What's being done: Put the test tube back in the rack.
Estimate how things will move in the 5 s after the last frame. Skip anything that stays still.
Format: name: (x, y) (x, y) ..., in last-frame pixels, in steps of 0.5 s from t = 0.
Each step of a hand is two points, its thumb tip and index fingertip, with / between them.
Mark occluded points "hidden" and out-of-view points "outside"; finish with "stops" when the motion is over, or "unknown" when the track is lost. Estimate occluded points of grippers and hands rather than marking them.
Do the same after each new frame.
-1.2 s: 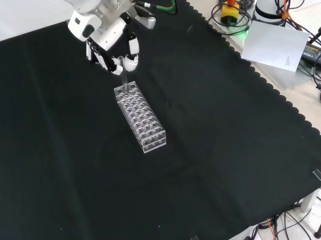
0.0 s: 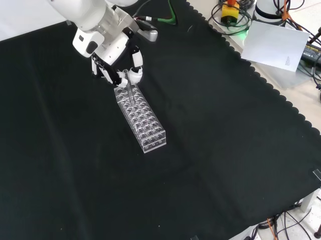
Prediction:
clear test tube: (129, 89) (130, 93) (130, 94) (130, 96) (130, 98) (130, 100) (130, 100) (127, 99) (127, 99) (128, 100) (129, 101)
white and black robot hand: (133, 80)/(124, 85) (133, 85)/(125, 89) (134, 86)/(126, 91) (134, 87)/(126, 92) (133, 89)/(125, 94) (132, 91)/(125, 96) (132, 92)/(124, 97) (130, 91)/(123, 95) (130, 91)/(123, 96) (131, 92)/(124, 97) (132, 93)/(125, 98)

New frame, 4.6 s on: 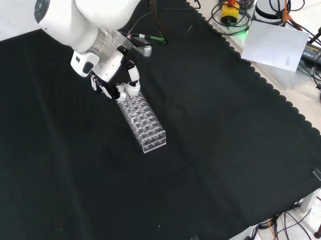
clear test tube: (129, 101) (129, 101) (131, 101) (131, 102) (131, 103) (131, 105) (131, 106) (132, 108) (132, 110) stops
white and black robot hand: (131, 92)/(124, 97) (132, 93)/(125, 98) (135, 94)/(127, 99) (135, 94)/(127, 99) (135, 95)/(127, 100) (135, 96)/(127, 102) (135, 98)/(127, 103) (135, 101)/(127, 106) (134, 104)/(127, 109) (139, 106)/(121, 116) (143, 99)/(115, 113)

